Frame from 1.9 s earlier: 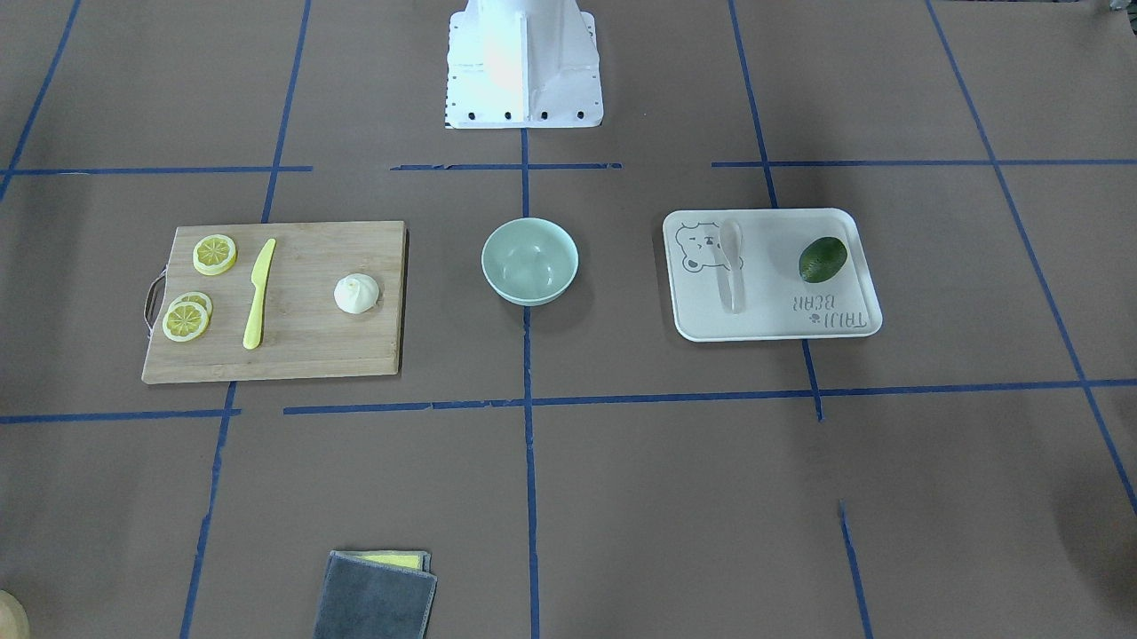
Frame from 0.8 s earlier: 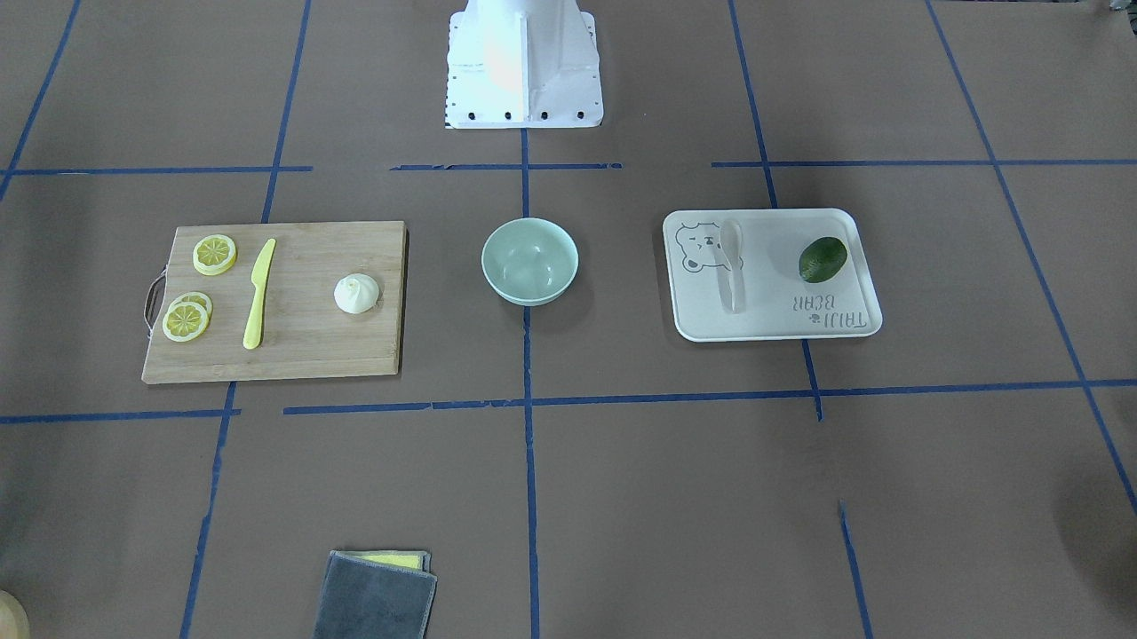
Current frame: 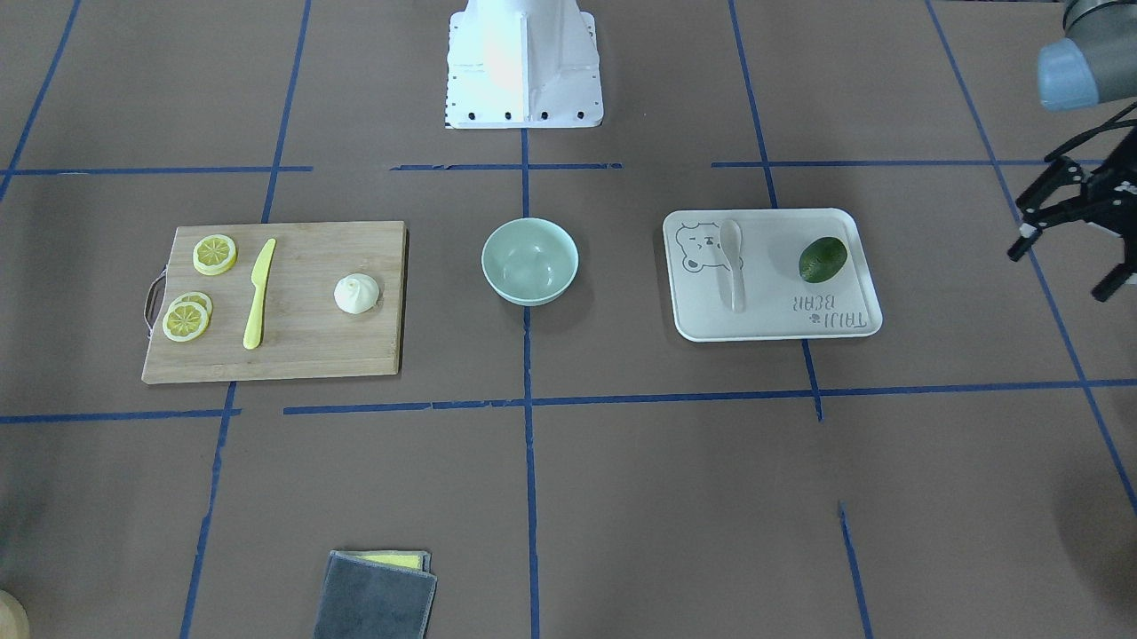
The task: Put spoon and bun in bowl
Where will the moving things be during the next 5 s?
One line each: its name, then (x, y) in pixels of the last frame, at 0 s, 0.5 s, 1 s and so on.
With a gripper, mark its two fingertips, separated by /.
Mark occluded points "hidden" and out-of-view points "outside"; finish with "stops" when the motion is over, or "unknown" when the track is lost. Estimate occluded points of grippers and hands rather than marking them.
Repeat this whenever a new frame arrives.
white spoon: (734, 263) (734, 263) (734, 263) (734, 263) (733, 267) (731, 271) (730, 275) (711, 283) (647, 283) (578, 281) (549, 279)
robot's left gripper: (1098, 296)/(1018, 260) (904, 284)/(842, 258) (810, 279)/(755, 273) (766, 281)/(721, 280) (756, 282)/(716, 282) (743, 283)/(719, 282) (732, 282)/(727, 282) (713, 291)/(708, 291) (624, 295)/(619, 297) (568, 288)/(563, 291) (602, 268)/(553, 281)

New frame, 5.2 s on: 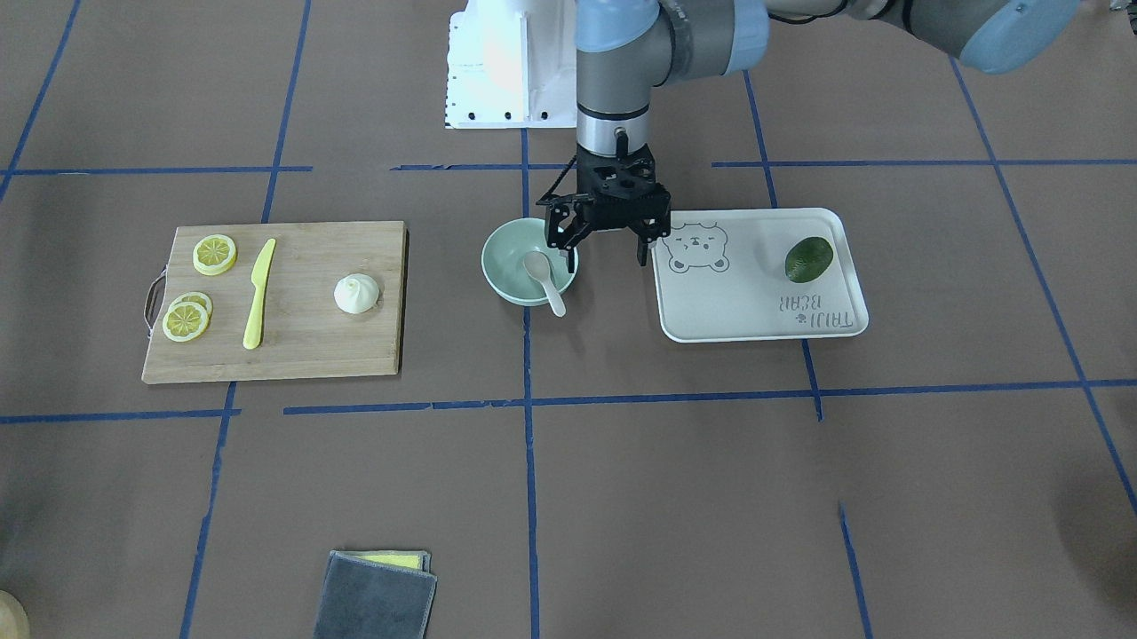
white round bun: (357, 293) (357, 293) (357, 293) (357, 293) (357, 293) (357, 293) (357, 293) (384, 288) (443, 278) (503, 267) (523, 258)
robot's left gripper: (638, 264)/(574, 271) (828, 321)/(747, 306) outside/(1052, 292) outside outside outside stops
robot's right gripper: outside outside (100, 294)/(13, 327) (240, 262)/(158, 288) (338, 249)/(266, 266) (376, 268)/(317, 282) (375, 284)/(325, 295) (366, 289)/(355, 292) (448, 269)/(438, 271) (523, 257)/(516, 258) (544, 256)/(499, 260)

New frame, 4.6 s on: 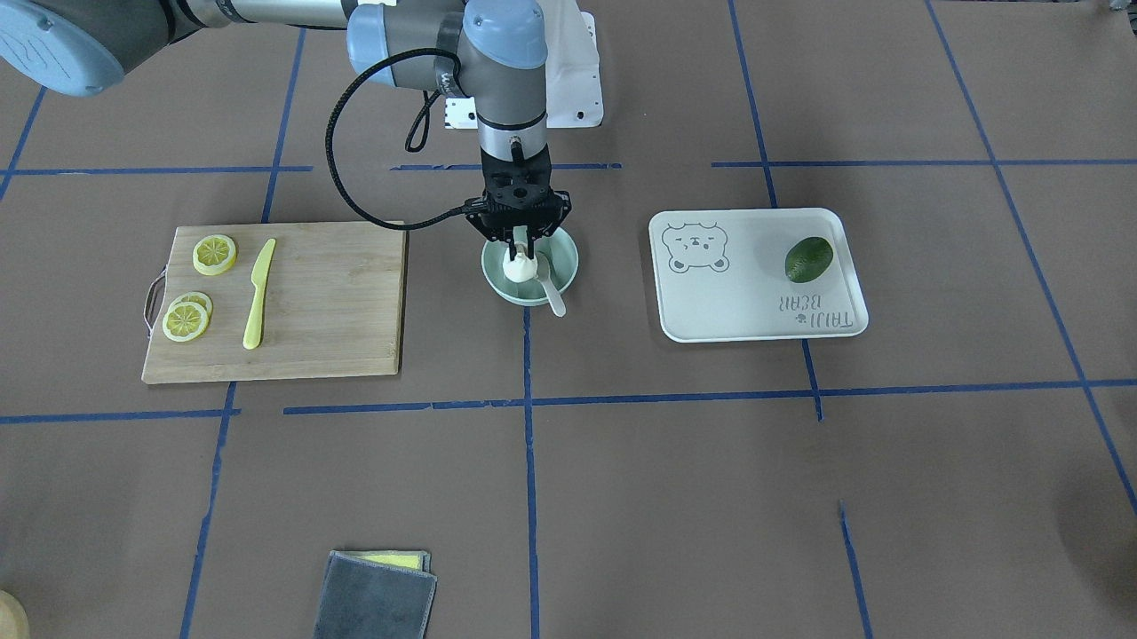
robot's right gripper: (527, 258)/(516, 259) (550, 252)/(497, 258) (513, 270)/(444, 281) (243, 352)/(151, 382) outside outside outside stops

